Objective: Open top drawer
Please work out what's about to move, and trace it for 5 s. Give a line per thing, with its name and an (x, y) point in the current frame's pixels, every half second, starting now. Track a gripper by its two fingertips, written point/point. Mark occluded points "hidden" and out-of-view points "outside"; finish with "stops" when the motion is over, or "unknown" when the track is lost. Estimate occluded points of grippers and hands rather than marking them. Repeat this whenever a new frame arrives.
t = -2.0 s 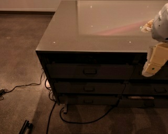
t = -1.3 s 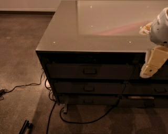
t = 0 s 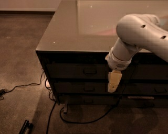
robot gripper: (106, 58)/(111, 91) (107, 59)/(111, 92) (107, 59)/(110, 92) (106, 59)/(107, 91) (101, 60)/(102, 91) (99, 60)/(99, 91) (98, 61)/(96, 90) (99, 61)/(98, 89) (102, 60)/(100, 86) (103, 60)/(101, 85) (103, 60)/(101, 84)

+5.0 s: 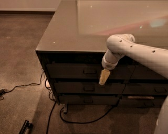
grey drawer: (90, 70) (90, 70) (90, 70) (90, 71) (90, 72) (90, 73) (90, 75) (91, 77) (91, 80) stops
green snack bag: hidden hidden hidden (87, 59) (87, 60) (87, 61) (87, 64) (87, 67) (87, 69) stops
robot gripper: (103, 60)/(101, 84) (101, 61)/(98, 84) (100, 66)/(98, 82) (100, 69)/(99, 77) (101, 70)/(99, 75) (101, 71)/(100, 77) (100, 71)/(99, 81) (100, 70)/(100, 88) (101, 69)/(100, 90) (102, 70)/(103, 93) (106, 73)/(109, 100)

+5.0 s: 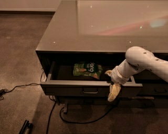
grey drawer: (91, 81) (91, 81) (91, 81) (91, 82) (91, 86) (91, 91) (91, 90) (91, 88) (91, 85) stops
green snack bag: (87, 70) (87, 70) (87, 70) (87, 72) (87, 76) (87, 82) (87, 81) (87, 77) (87, 74) stops
robot gripper: (106, 73)/(109, 100) (103, 73)/(108, 101) (102, 75)/(108, 104) (103, 82)/(107, 103) (105, 89)/(106, 98) (106, 96)/(108, 106) (106, 95)/(108, 105) (105, 88)/(108, 106) (105, 81)/(109, 108) (104, 83)/(108, 107) (104, 84)/(108, 106)

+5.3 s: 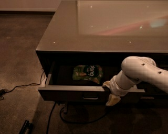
grey drawer: (91, 84) (91, 88) (91, 92) stops
green snack bag: (87, 74) (87, 78) (87, 83) stops
robot gripper: (103, 85)/(107, 105) (105, 91)/(108, 106) (107, 98)/(109, 107) (110, 101)/(112, 109) (109, 100)/(118, 115) (106, 93)/(125, 124) (106, 88)/(124, 120) (108, 88)/(117, 109) (108, 89)/(113, 102) (108, 90)/(111, 96) (106, 91)/(108, 94)

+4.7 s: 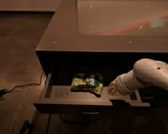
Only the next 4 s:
grey drawer: (91, 92) (91, 92) (91, 92) (91, 93) (92, 96) (92, 98) (92, 100) stops
green snack bag: (87, 83) (87, 83) (87, 83) (87, 84) (87, 87) (87, 91) (87, 92) stops
robot gripper: (108, 91)/(110, 94) (105, 91)/(107, 95) (102, 93)/(104, 96) (102, 96)/(104, 99) (103, 100)/(105, 104) (106, 105)/(108, 109) (106, 106)/(109, 111) (105, 103)/(109, 111) (104, 99)/(110, 112)

